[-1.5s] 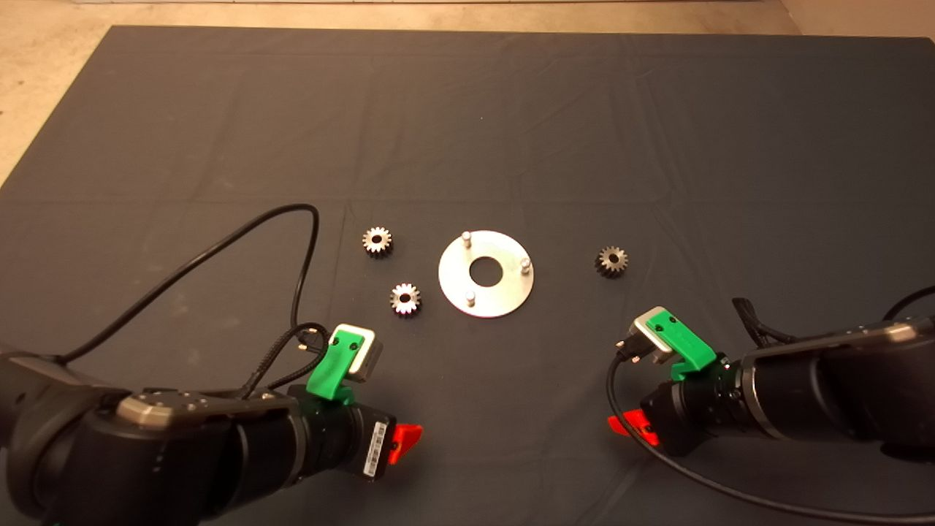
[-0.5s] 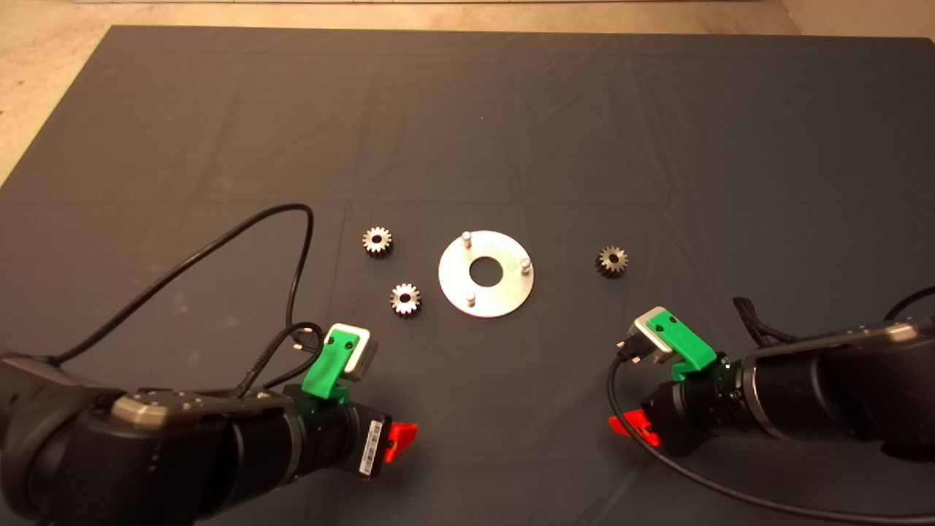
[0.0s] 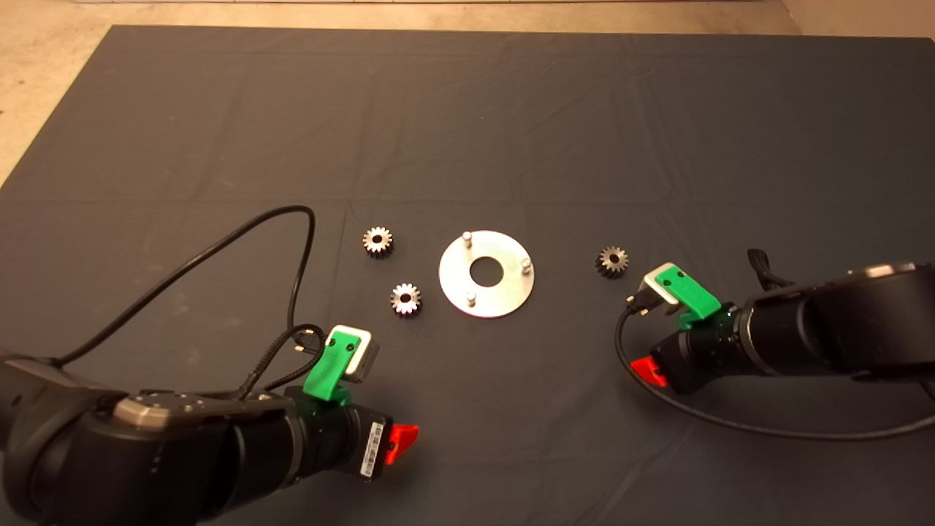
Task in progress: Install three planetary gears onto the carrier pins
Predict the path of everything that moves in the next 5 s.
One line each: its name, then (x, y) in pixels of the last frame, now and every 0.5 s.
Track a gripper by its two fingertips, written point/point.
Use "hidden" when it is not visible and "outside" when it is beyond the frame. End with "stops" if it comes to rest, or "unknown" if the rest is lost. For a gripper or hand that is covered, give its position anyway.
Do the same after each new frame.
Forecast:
robot's right gripper: (632, 370)/(675, 343) (637, 329)/(682, 308) (630, 304)/(675, 287) (624, 286)/(669, 271) (605, 281)/(648, 265) (604, 278)/(647, 263) (603, 271)/(646, 257) (602, 269)/(645, 255) (597, 268)/(639, 255) (590, 269)/(632, 255) (593, 280)/(633, 268)

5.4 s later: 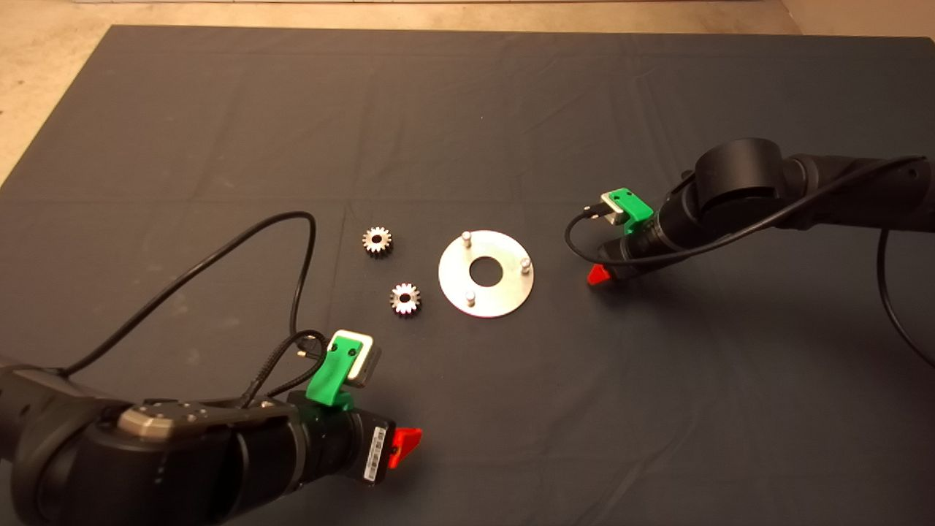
small steel gear: hidden hidden hidden (612, 262) (612, 262) (612, 262) (606, 266) (591, 255) (561, 249) (549, 253) (541, 259)
robot's right gripper: (595, 279)/(633, 267) (600, 274)/(635, 263) (600, 268)/(632, 260) (602, 265)/(628, 259) (603, 265)/(625, 260) (604, 265)/(624, 260) (598, 274)/(617, 268) (589, 243)/(608, 233) (552, 259)/(570, 246) (543, 255)/(561, 244) (537, 264)/(555, 252)

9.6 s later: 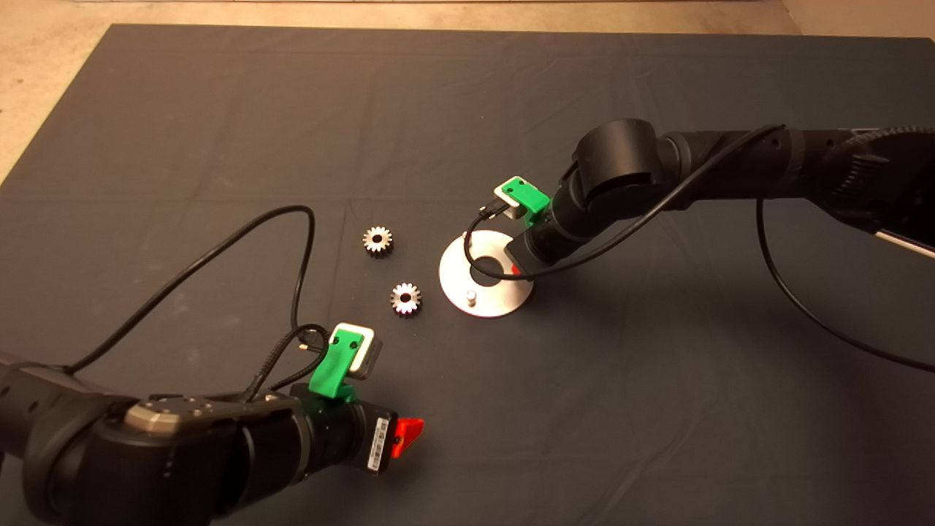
robot's left gripper: (353, 406)/(413, 422) (353, 406)/(413, 422) (352, 406)/(412, 422) (352, 406)/(411, 421) (351, 405)/(410, 421) (350, 405)/(410, 421) (351, 405)/(410, 421) (350, 403)/(410, 419) (349, 403)/(409, 419) (347, 399)/(405, 421) (335, 374)/(391, 404)
robot's right gripper: (519, 268)/(536, 256) (519, 267)/(536, 256) (519, 268)/(536, 256) (518, 268)/(536, 256) (517, 272)/(537, 258) (514, 273)/(540, 254) (512, 274)/(543, 252) (510, 276)/(544, 252) (557, 312)/(593, 277) (625, 369)/(663, 335) (645, 365)/(686, 335)

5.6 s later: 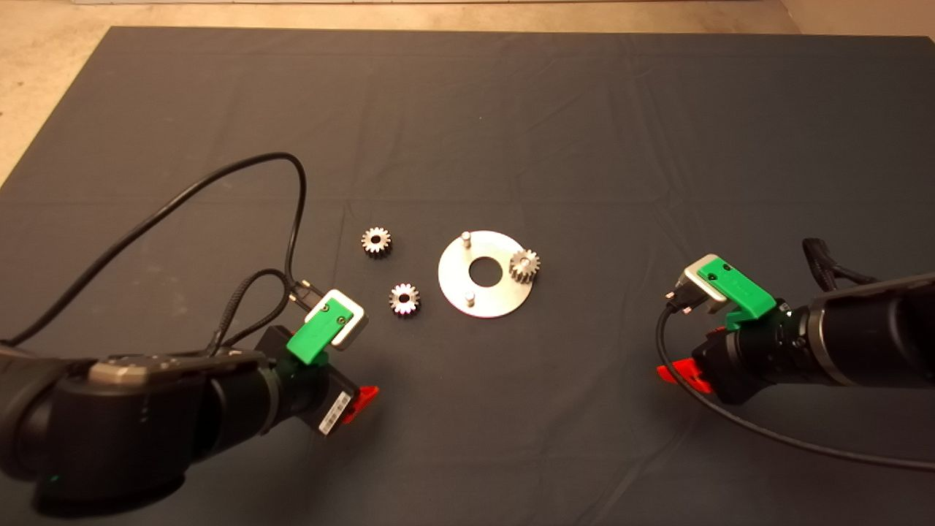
robot's left gripper: (319, 349)/(369, 387) (337, 332)/(385, 371) (353, 320)/(399, 357) (346, 312)/(391, 347) (350, 298)/(395, 332) (362, 294)/(407, 327) (361, 290)/(407, 322) (376, 288)/(422, 318) (380, 284)/(425, 313) stops

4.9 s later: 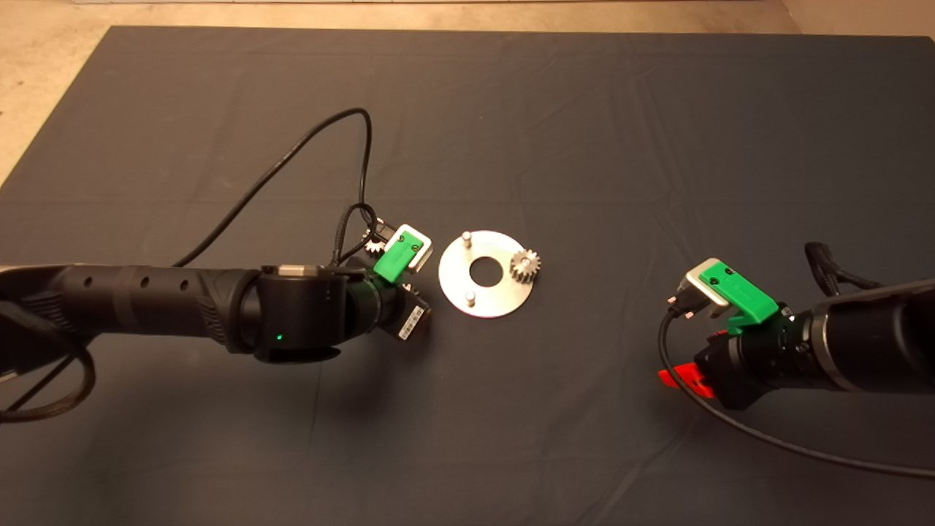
small steel gear: (406, 300) (407, 301) (408, 301) (407, 301) (406, 301) (404, 301) (419, 303) (435, 302) (454, 295) (472, 288) (472, 289)
robot's left gripper: (385, 283)/(422, 307) (390, 293)/(422, 313) (393, 295)/(419, 311) (395, 296)/(415, 309) (396, 296)/(414, 308) (395, 300)/(411, 310) (406, 312)/(420, 323) (432, 295)/(447, 307) (451, 288)/(465, 299) (463, 288)/(477, 298) (464, 287)/(478, 298)

